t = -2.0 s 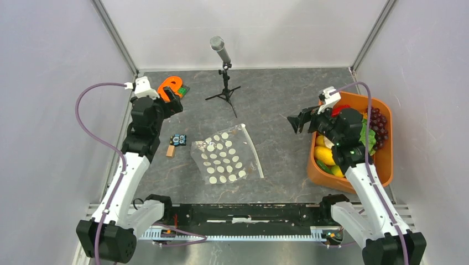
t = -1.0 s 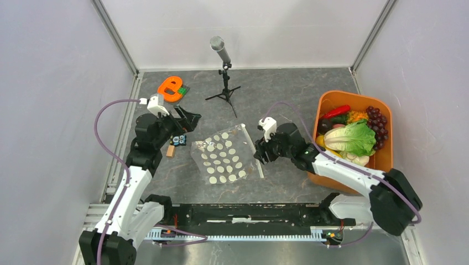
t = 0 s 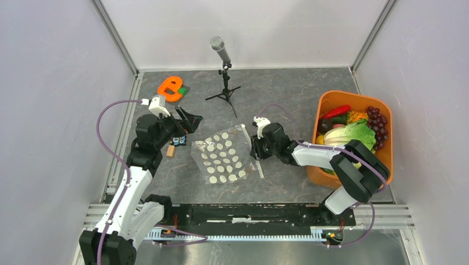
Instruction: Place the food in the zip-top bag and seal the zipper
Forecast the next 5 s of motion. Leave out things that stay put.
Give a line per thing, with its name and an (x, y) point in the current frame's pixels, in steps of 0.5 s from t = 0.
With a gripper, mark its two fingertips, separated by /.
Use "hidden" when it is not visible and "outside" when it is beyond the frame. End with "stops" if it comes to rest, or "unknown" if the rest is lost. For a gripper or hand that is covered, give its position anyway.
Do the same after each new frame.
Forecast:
clear zip-top bag with white dots: (226, 154) (223, 155) (221, 156) (219, 157) (217, 159) (214, 160) (211, 161) (209, 161) (208, 162) (206, 163) (204, 165)
robot's left gripper: (186, 120)/(201, 117) (187, 121)/(201, 117) (189, 122)/(203, 119) (190, 125)/(205, 121) (183, 143)/(197, 137) (189, 150)/(198, 146) (190, 151)/(200, 146) (180, 153)/(192, 146) (183, 157)/(193, 151) (187, 157)/(196, 152) (188, 157)/(197, 151)
robot's right gripper: (251, 154)/(256, 151) (249, 154)/(253, 152) (251, 155)/(251, 155) (248, 153)/(253, 151) (244, 154)/(248, 153) (241, 153)/(242, 153) (240, 154)/(244, 153) (237, 156)/(241, 155) (234, 156)/(236, 155) (232, 158)/(234, 157) (231, 162)/(233, 162)

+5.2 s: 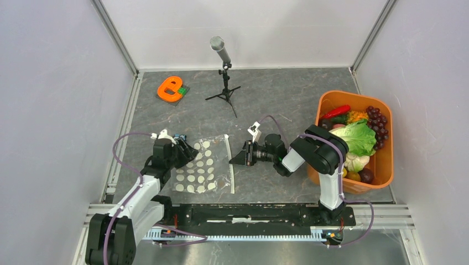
clear zip-top bag with white dots: (203, 165) (203, 165) (203, 165) (217, 152) (226, 143) (226, 145) (226, 147) (226, 147) (226, 146) stops
robot's left gripper: (188, 157)/(197, 151) (189, 157)/(198, 151) (190, 156)/(199, 150) (209, 121)/(219, 119) (236, 133)/(248, 135) (243, 134)/(254, 137) (246, 133)/(253, 135) (250, 137)/(254, 138) (252, 137)/(252, 137) stops
robot's right gripper: (229, 162)/(231, 161) (228, 163)/(230, 163) (228, 162)/(228, 162) (242, 146)/(242, 146) (250, 142)/(250, 142) (249, 145)/(249, 145) (251, 146)/(251, 146) (250, 146)/(250, 146) (249, 146)/(250, 146) (253, 143)/(256, 141) (250, 145)/(252, 145)

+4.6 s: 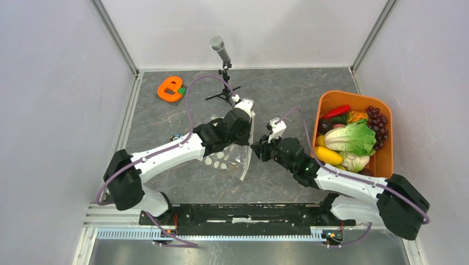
robot's left gripper: (249, 136)/(249, 136) (250, 138)/(250, 138) (244, 137)/(249, 138) (242, 139)/(245, 140) (239, 139)/(239, 139) (237, 134)/(237, 134) (243, 144)/(243, 144) stops
robot's right gripper: (251, 145)/(254, 143) (251, 146)/(251, 146) (248, 144)/(248, 144) (250, 142)/(250, 142) (257, 140)/(257, 140) (262, 138)/(262, 138) (254, 139)/(259, 137) (270, 127)/(280, 124) (313, 118)/(324, 119) (329, 116)/(339, 117) (321, 124)/(340, 123)

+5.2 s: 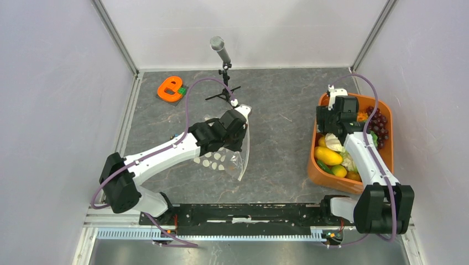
clear zip-top bag with white dots: (224, 146) (224, 146) (224, 146) (224, 146) (224, 146) (225, 143) (225, 142) (226, 141) (228, 139) (232, 138) (236, 137)
dark purple mangosteen with green top: (325, 125) (325, 125) (325, 127) (326, 125) (324, 120) (313, 116) (290, 121) (259, 140) (248, 145) hidden hidden
robot's left gripper: (241, 144)/(241, 144) (241, 143)/(241, 143) (241, 143)/(241, 143) (241, 143)/(241, 143) (241, 143)/(241, 143) (242, 141)/(242, 141) (242, 141)/(242, 141) (243, 139)/(243, 139) (243, 139)/(243, 139) (247, 144)/(247, 144) (241, 132)/(241, 132)
robot's right gripper: (321, 126)/(339, 125) (326, 122)/(335, 122) (324, 123)/(338, 124) (325, 124)/(338, 125) (331, 118)/(342, 120) (313, 116)/(323, 116) (284, 124)/(291, 119) (255, 145)/(260, 138) (251, 147)/(256, 140) (254, 144)/(261, 138) (250, 147)/(258, 133)

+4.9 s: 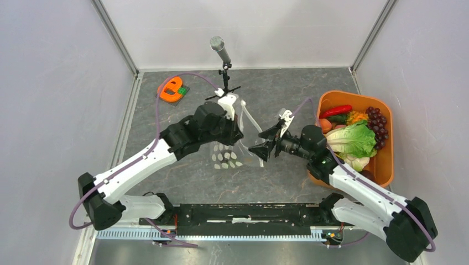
robot's right gripper: (249, 148)/(258, 135) (277, 115)/(297, 109) (336, 112)/(354, 116) (329, 117)/(339, 119) (342, 132)/(355, 138) (336, 110)/(347, 116) (332, 110)/(340, 116) (330, 109)/(334, 113) (333, 106)/(334, 107) (330, 107)/(337, 111) (329, 102)/(336, 108)

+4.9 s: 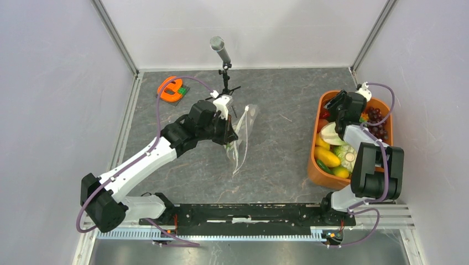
red chili pepper: (335, 111) (335, 111) (335, 112) (335, 112) (335, 112) (335, 112) (335, 112) (335, 111) (340, 105) (336, 107) (311, 111)
green and white napa cabbage: (345, 134) (349, 148) (346, 149) (344, 150) (344, 151) (345, 152) (345, 152) (345, 152) (346, 153) (347, 151) (346, 149)
robot's right gripper: (329, 102)/(336, 108) (336, 119)/(345, 125) (332, 118)/(343, 123) (331, 104)/(341, 110) (328, 111)/(336, 117) (330, 112)/(333, 114) (331, 110)/(334, 112) (326, 109)/(331, 115) (326, 109)/(328, 111) (329, 109)/(330, 110) (302, 116)/(304, 115)

